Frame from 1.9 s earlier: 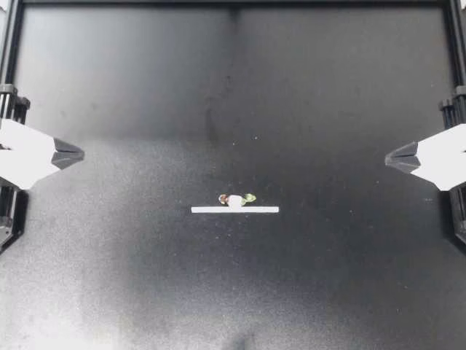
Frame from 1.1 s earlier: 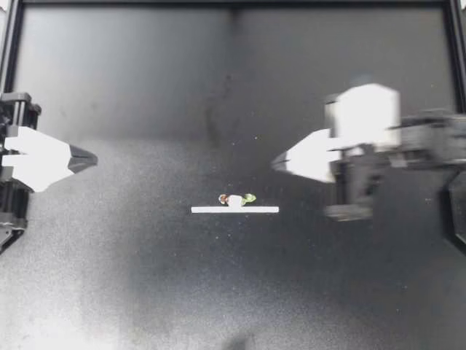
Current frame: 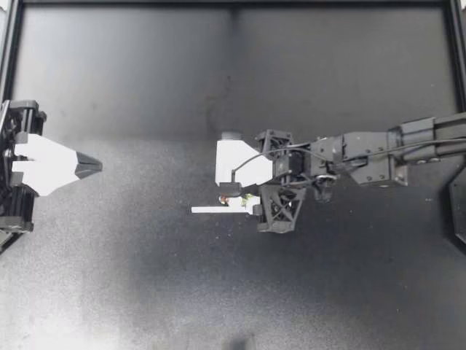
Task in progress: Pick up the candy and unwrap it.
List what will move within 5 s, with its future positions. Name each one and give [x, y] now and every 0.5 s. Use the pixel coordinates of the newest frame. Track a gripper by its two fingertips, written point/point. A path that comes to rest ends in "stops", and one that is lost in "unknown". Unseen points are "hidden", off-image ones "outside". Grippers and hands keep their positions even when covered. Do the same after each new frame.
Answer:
colorful candy wrapper: [237, 200] [237, 200] [236, 199] [235, 185] [234, 178] [234, 176] [234, 173] [235, 171] [236, 169] stops
robot's left gripper: [89, 161]/[88, 162] [89, 162]/[89, 163] [90, 162]/[90, 163] [128, 170]/[128, 176] [177, 152]/[177, 191] [205, 148]/[207, 186] [213, 162]/[214, 174] [206, 166]/[206, 167] [204, 166]/[204, 167] [207, 168]/[207, 168] [204, 165]/[204, 165]
robot's right gripper: [246, 209]/[247, 171] [251, 210]/[251, 177] [252, 194]/[252, 193] [250, 178]/[250, 178] [254, 173]/[254, 173] [254, 170]/[254, 169] [253, 168]/[253, 168] [256, 168]/[256, 168] [259, 167]/[259, 167] [257, 169]/[257, 169] [257, 170]/[257, 170]

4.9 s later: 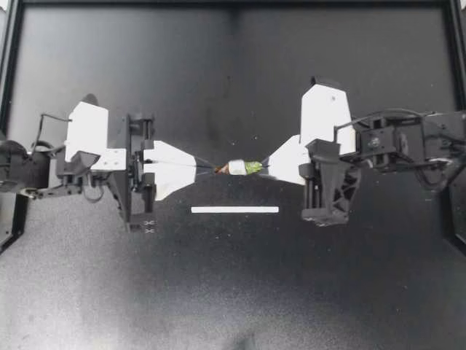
colorful candy wrapper: [237, 168] [236, 168] [234, 168] [232, 168] [229, 167] [227, 166] [227, 166] [224, 170] [224, 170] [226, 175] [226, 180]
robot's left gripper: [201, 165]/[201, 165] [206, 164]/[206, 164] [202, 162]/[202, 162] [197, 164]/[197, 164] [190, 163]/[190, 163] [190, 162]/[190, 162] [190, 162]/[190, 162] [190, 169]/[190, 169] [187, 158]/[189, 192] [209, 158]/[213, 188] [210, 148]/[217, 177]
robot's right gripper: [263, 169]/[263, 169] [256, 174]/[256, 174] [258, 189]/[260, 161] [260, 189]/[257, 136] [241, 185]/[239, 130] [229, 187]/[228, 134] [228, 180]/[227, 143] [229, 163]/[229, 161] [230, 161]/[230, 159] [229, 165]/[229, 163] [230, 177]/[230, 175]

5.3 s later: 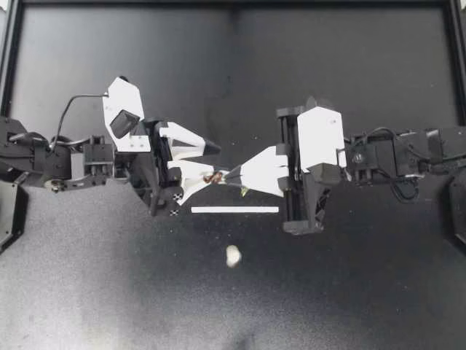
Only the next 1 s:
colorful candy wrapper: [225, 181] [229, 166] [231, 166]
white oval candy: [233, 256] [240, 330] [240, 332]
robot's left gripper: [208, 144]/[217, 171] [192, 145]/[197, 176] [187, 150]/[188, 158]
robot's right gripper: [231, 178]/[231, 176] [235, 162]/[235, 161] [238, 164]/[238, 162]

